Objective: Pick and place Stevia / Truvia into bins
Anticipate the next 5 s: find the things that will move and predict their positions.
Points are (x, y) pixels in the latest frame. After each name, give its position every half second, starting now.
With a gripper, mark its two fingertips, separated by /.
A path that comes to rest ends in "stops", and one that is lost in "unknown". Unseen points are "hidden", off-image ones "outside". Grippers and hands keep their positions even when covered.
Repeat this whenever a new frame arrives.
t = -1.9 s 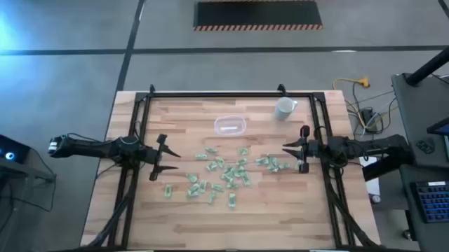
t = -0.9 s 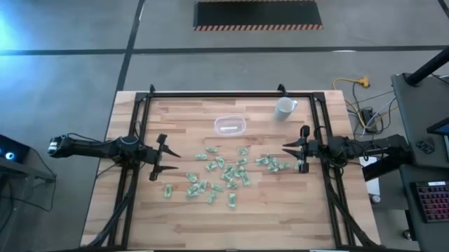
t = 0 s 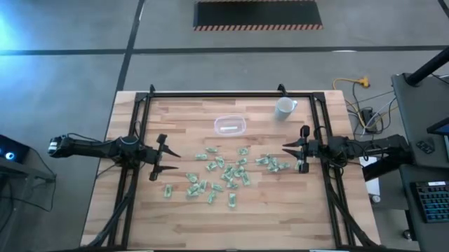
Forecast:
robot's left gripper: (182, 159)/(179, 168) (182, 159)/(179, 168) (182, 159)/(179, 168) (182, 159)/(179, 168) (182, 159)/(179, 168) (182, 159)/(179, 168) (178, 153)/(174, 162) (174, 152)/(170, 161) (180, 146)/(178, 156) (194, 146)/(193, 157) (205, 141)/(206, 150)
robot's right gripper: (282, 149)/(282, 146) (282, 149)/(282, 146) (282, 148)/(282, 146) (282, 148)/(282, 146) (282, 148)/(282, 146) (282, 148)/(282, 146) (285, 145)/(285, 142) (283, 154)/(283, 151) (289, 153)/(288, 150) (287, 150)/(287, 147) (271, 152)/(270, 149)

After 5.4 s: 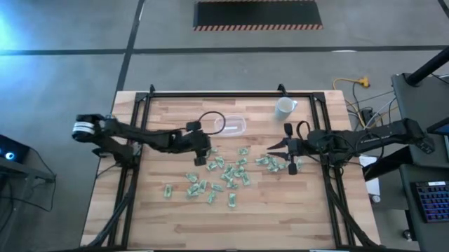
green sweetener packet: (211, 150) (211, 150) (211, 150) (211, 150) (212, 148) (219, 137) (225, 131) stops
robot's left gripper: (210, 138)/(211, 146) (210, 141)/(211, 149) (210, 144)/(210, 152) (210, 147)/(210, 153) (211, 149)/(211, 149) (222, 132)/(222, 132) (227, 122)/(228, 124) (220, 126)/(221, 134) (212, 140)/(212, 149) (206, 146)/(206, 155) (205, 148)/(205, 157)
robot's right gripper: (268, 152)/(267, 150) (268, 154)/(268, 151) (269, 156)/(269, 153) (269, 156)/(269, 153) (269, 156)/(269, 154) (269, 156)/(269, 154) (269, 156)/(269, 154) (269, 159)/(269, 157) (263, 162)/(262, 156) (259, 162)/(259, 157) (261, 162)/(261, 161)

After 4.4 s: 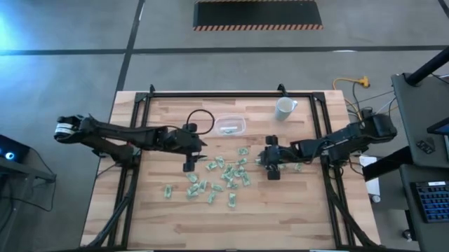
green sweetener packet: (262, 161) (258, 160) (254, 159) (233, 134) hidden (227, 128) stops
green sweetener packet: (201, 157) (201, 157) (201, 157) (201, 157) (201, 157) (201, 157) (201, 157) (201, 157) hidden (224, 130) (229, 127)
robot's left gripper: (207, 145)/(206, 154) (205, 148)/(205, 157) (205, 149)/(204, 158) (200, 152)/(200, 161) (198, 153)/(198, 162) (197, 153)/(197, 161) (199, 153)/(199, 161) (200, 156)/(200, 159) (207, 150)/(207, 150) (224, 122)/(224, 122) (226, 119)/(227, 123)
robot's right gripper: (259, 162)/(259, 156) (261, 162)/(261, 159) (251, 158)/(251, 158) (233, 131)/(233, 131) (230, 122)/(231, 120) (231, 135)/(230, 129) (250, 147)/(249, 143) (262, 153)/(261, 150) (265, 157)/(264, 154) stops

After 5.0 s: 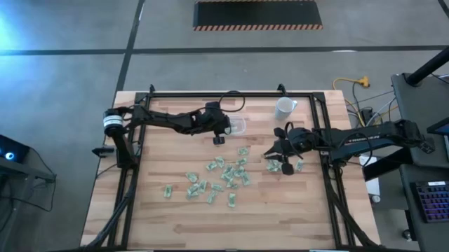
green sweetener packet: (269, 159) (269, 159) (269, 159) hidden hidden hidden (231, 125) stops
robot's left gripper: (226, 119)/(227, 123) (216, 128)/(217, 135) (215, 138)/(215, 145) (214, 143)/(214, 150) (211, 149)/(211, 156) (201, 161)/(201, 168) (200, 165)/(199, 172) (203, 166)/(203, 173) (207, 165)/(207, 171) (208, 162)/(207, 169) (210, 167)/(210, 170)
robot's right gripper: (265, 158)/(265, 155) (271, 155)/(271, 152) (268, 158)/(269, 153) (267, 157)/(267, 154) (259, 149)/(259, 149) (237, 128)/(237, 128) (232, 119)/(232, 119) (231, 130)/(232, 125) (242, 148)/(242, 143) (250, 159)/(249, 155) (257, 160)/(257, 156)

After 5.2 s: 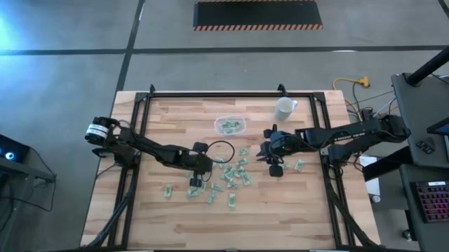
green sweetener packet: (212, 165) (217, 151) (222, 138) (227, 127) stops
robot's left gripper: (211, 167)/(211, 167) (219, 138)/(219, 138) (225, 122)/(225, 122) (227, 120)/(227, 125) (216, 131)/(216, 138) (217, 141)/(217, 148) (217, 145)/(216, 153) (217, 147)/(216, 154) (216, 147)/(216, 155) (216, 147)/(215, 155) (212, 149)/(212, 156)
robot's right gripper: (258, 159)/(257, 157) (258, 160)/(258, 157) (258, 160)/(258, 157) (260, 161)/(259, 158) (270, 165)/(270, 163) (271, 168)/(271, 163) (270, 168)/(271, 162) (270, 167)/(270, 161) (270, 168)/(271, 163) (269, 166)/(269, 165) (260, 163)/(260, 163)

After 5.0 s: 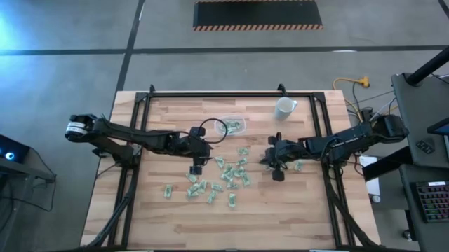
green sweetener packet: (270, 167) (270, 167) (269, 166) (255, 152) (237, 128) (231, 125) stops
green sweetener packet: (220, 162) (220, 162) (220, 162) (220, 162) (220, 162) (220, 162) (220, 162) (220, 162) (219, 160) (219, 157) (226, 143)
robot's left gripper: (212, 149)/(212, 156) (212, 149)/(212, 156) (212, 149)/(212, 156) (212, 149)/(212, 156) (211, 151)/(211, 159) (209, 156)/(209, 163) (213, 159)/(212, 166) (222, 156)/(221, 163) (220, 156)/(219, 162) (218, 158)/(218, 159) (225, 140)/(225, 140)
robot's right gripper: (260, 163)/(260, 163) (265, 168)/(265, 162) (266, 167)/(266, 164) (252, 154)/(252, 154) (237, 123)/(237, 123) (230, 120)/(231, 118) (236, 133)/(236, 127) (257, 153)/(256, 148) (263, 152)/(263, 147) stops

